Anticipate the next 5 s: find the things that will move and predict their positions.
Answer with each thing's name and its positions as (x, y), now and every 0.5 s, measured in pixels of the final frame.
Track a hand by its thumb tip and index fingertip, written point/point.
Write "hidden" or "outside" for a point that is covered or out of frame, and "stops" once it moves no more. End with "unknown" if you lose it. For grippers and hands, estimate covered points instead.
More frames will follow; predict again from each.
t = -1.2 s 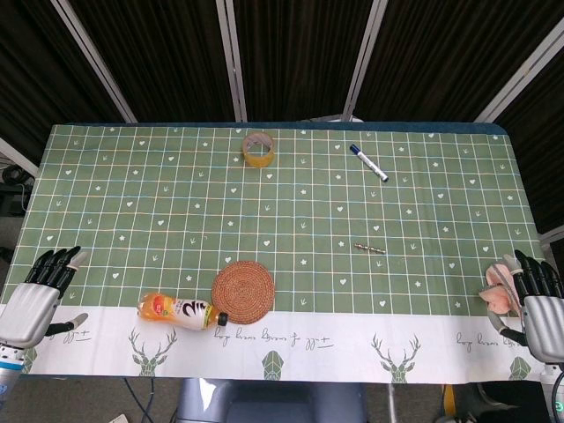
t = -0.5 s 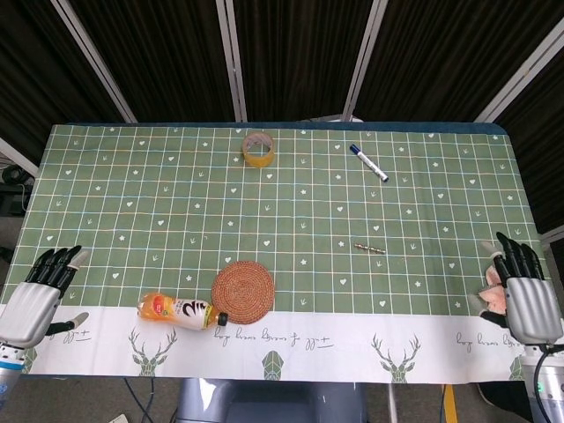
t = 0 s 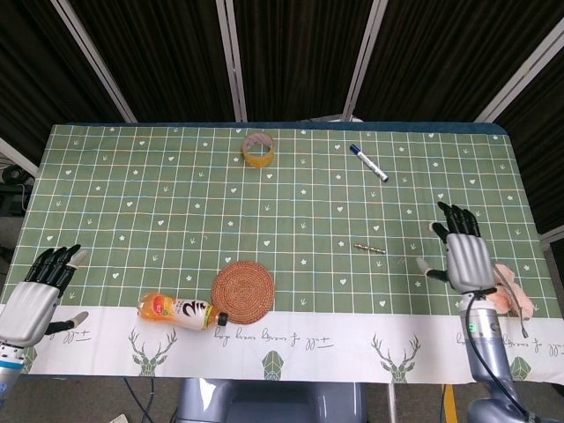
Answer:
small metal drill bit: (370, 249) (370, 249) (370, 249) (370, 249) (370, 249) (367, 245) (366, 236) (379, 229) (398, 237) (408, 247) (411, 255)
right robot hand: (419, 259)/(431, 226) (372, 247)/(378, 228) (354, 245)/(360, 230) (351, 249)/(355, 237) (354, 249)/(356, 242) (353, 245)/(355, 240) (353, 235)/(356, 231) (366, 228)/(369, 222) (386, 235)/(389, 229) (395, 245)/(397, 240) (398, 253)/(401, 249)

